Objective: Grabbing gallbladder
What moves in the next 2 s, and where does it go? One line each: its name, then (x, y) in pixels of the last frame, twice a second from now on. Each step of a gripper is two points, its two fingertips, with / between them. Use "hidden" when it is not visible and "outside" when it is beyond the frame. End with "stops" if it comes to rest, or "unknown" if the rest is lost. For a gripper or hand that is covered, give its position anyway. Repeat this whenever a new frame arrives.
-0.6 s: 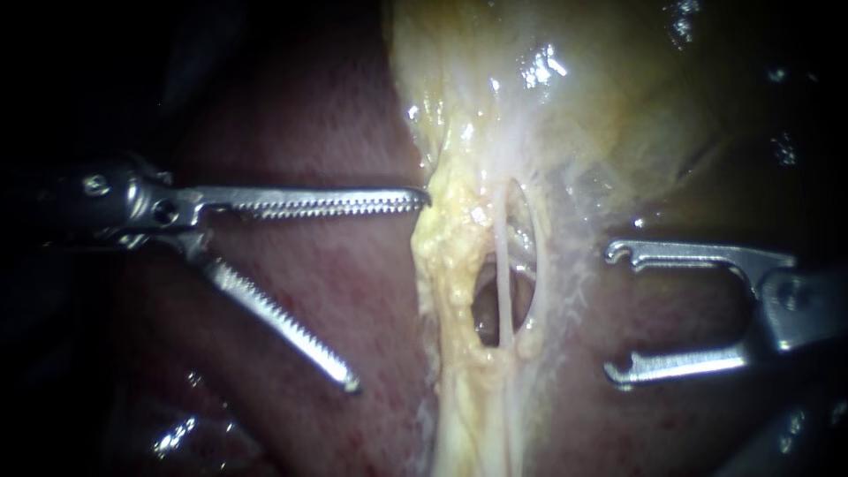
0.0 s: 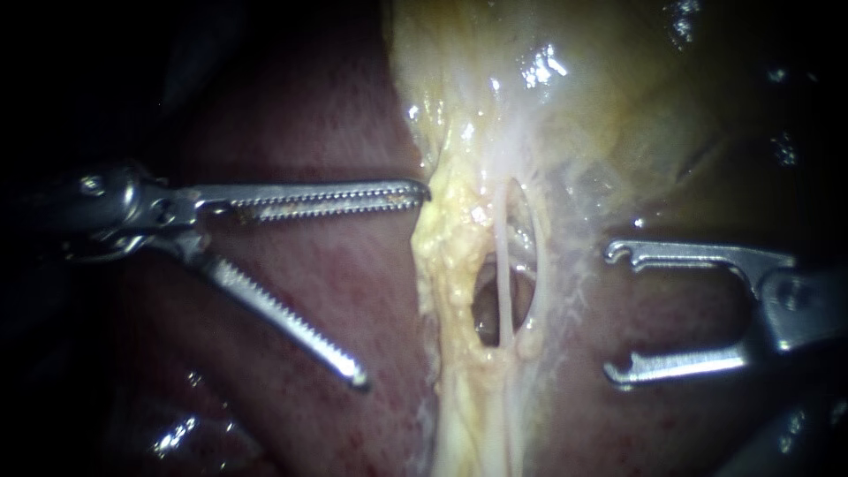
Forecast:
left gripper: (428, 193)/(366, 384) (435, 159)/(413, 319) (449, 156)/(467, 260) (458, 162)/(470, 219) (465, 170)/(462, 191)

